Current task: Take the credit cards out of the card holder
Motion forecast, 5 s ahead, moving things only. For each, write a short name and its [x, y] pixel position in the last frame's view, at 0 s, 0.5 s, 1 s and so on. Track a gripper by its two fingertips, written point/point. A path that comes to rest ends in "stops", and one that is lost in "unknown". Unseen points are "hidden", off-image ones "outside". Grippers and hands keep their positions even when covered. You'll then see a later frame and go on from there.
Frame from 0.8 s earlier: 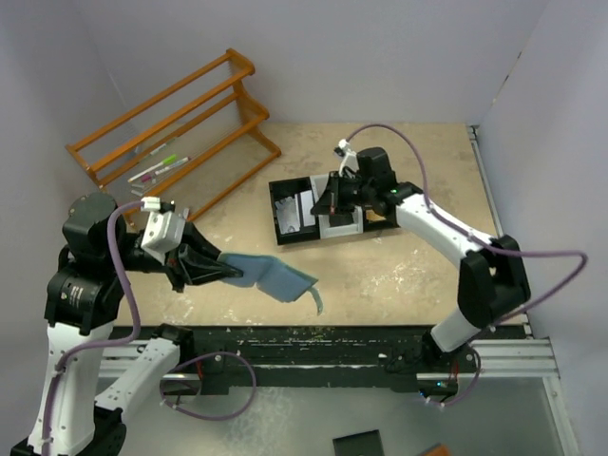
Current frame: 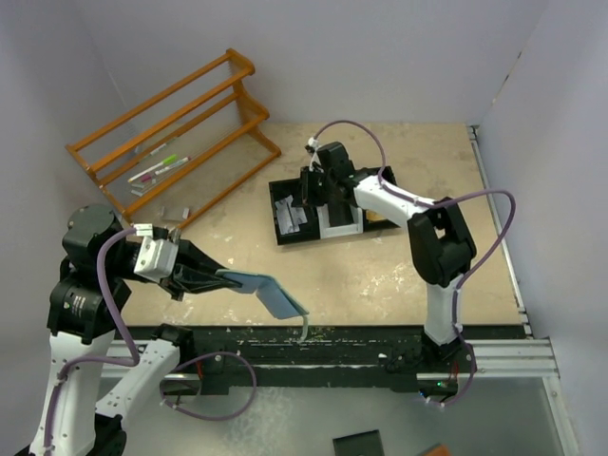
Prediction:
blue card holder: [268, 293] [275, 268] [279, 260] [274, 258] [267, 256] [275, 287] [277, 296] stops
robot's left gripper: [244, 277]/[243, 280] [251, 255]/[251, 258] [257, 247]/[257, 249] [261, 251]/[261, 253] [259, 247]/[259, 249] [269, 260]/[271, 266] [264, 228]/[276, 249] [193, 194]/[220, 204] [185, 215]/[215, 222] [183, 219]/[214, 227] [180, 242]/[212, 248]
robot's right gripper: [293, 204]/[297, 204] [307, 183]/[327, 177] [294, 260]/[307, 235] [263, 261]/[270, 233] [267, 257]/[284, 225] [323, 219]/[353, 206] [356, 205]/[389, 205] [422, 196]/[454, 213] [439, 209]/[470, 228] [445, 215]/[477, 233] [434, 229]/[468, 242]

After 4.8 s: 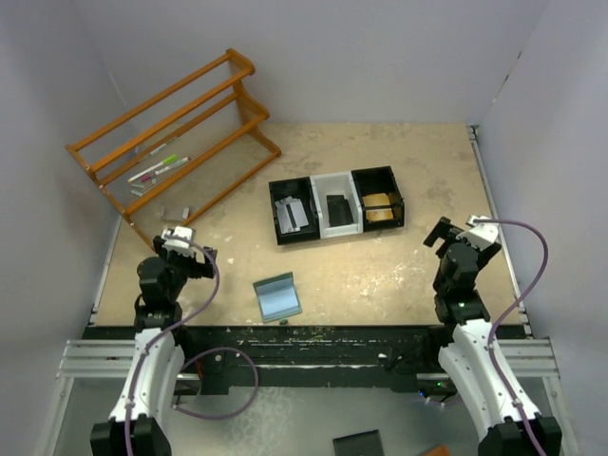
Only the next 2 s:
robot's right gripper: [441, 225]/[474, 241] [436, 228]/[469, 242] [426, 235]/[461, 243] [413, 237]/[448, 239] unknown

